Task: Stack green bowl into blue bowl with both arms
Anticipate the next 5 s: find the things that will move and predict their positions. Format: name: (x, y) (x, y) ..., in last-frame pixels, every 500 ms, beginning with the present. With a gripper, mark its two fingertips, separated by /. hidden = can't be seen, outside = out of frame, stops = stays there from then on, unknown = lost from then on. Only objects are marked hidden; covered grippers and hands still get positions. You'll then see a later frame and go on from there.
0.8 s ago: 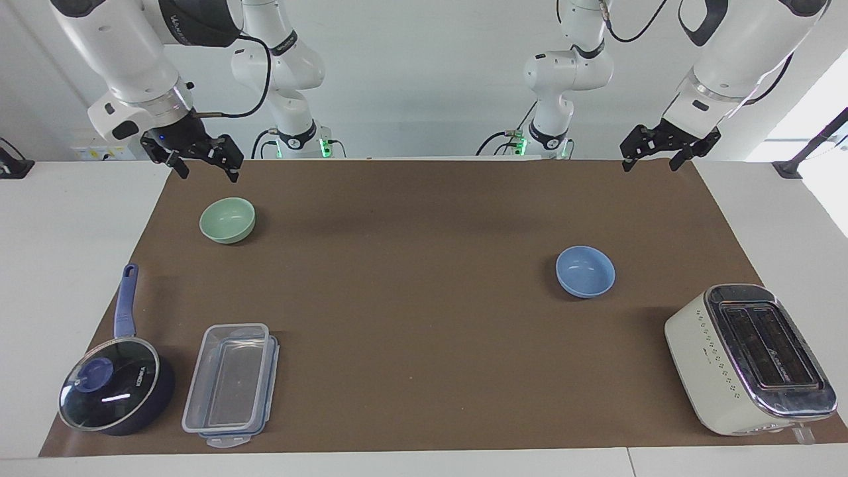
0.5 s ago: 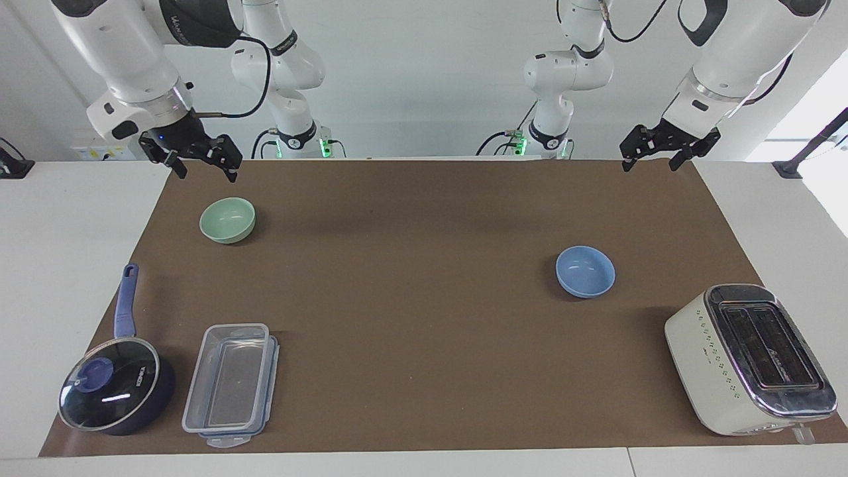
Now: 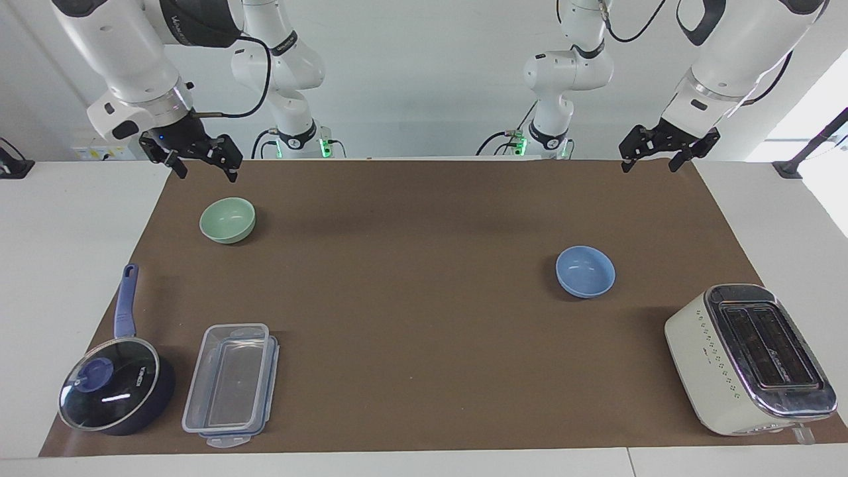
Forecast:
green bowl: (227, 220) (227, 220) (227, 220) (227, 220) (227, 220) (227, 220) (225, 220) (214, 216) (222, 213) (279, 213) (342, 216)
blue bowl: (584, 272) (584, 272) (584, 272) (584, 272) (584, 272) (583, 272) (567, 272) (496, 260) (436, 248) (423, 247) (425, 250)
robot's left gripper: (628, 169)/(673, 168) (622, 184)/(665, 183) (605, 220)/(644, 218) (590, 256)/(625, 255) (589, 269)/(616, 268) (603, 273)/(605, 273) (605, 271)/(606, 271) (519, 259)/(521, 259) (445, 244)/(446, 244) (445, 246)/(447, 246) (444, 251)/(462, 248)
robot's right gripper: (185, 174)/(232, 178) (187, 175)/(233, 179) (167, 183)/(209, 186) (173, 186)/(210, 188) (178, 211)/(212, 213) (187, 217)/(218, 218) (203, 220)/(207, 220) (188, 217)/(190, 217) (204, 215)/(206, 215) (261, 215)/(263, 215) (315, 218)/(317, 218)

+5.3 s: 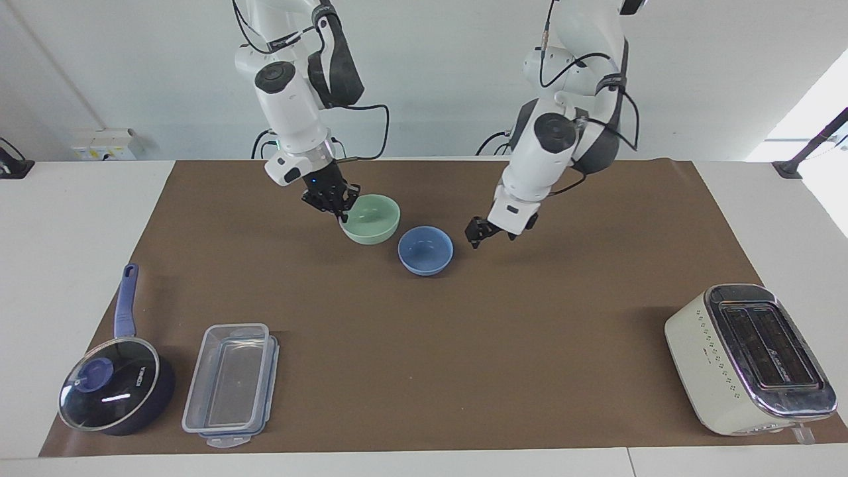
green bowl: (370, 219) (397, 224) (429, 240) (424, 237) (424, 240) stops
robot's left gripper: (478, 247)/(511, 239) (585, 234)/(623, 230) (624, 184)/(667, 184) (622, 178)/(665, 179) (627, 172)/(671, 173) stops
robot's right gripper: (343, 221)/(344, 220) (376, 234)/(378, 234) (400, 246)/(402, 246) (395, 243)/(397, 242) (395, 246)/(397, 246) (398, 248)/(400, 248) (390, 251)/(405, 247) (328, 247)/(369, 245) (241, 229)/(285, 231) (188, 197)/(232, 202) (182, 179)/(226, 182)

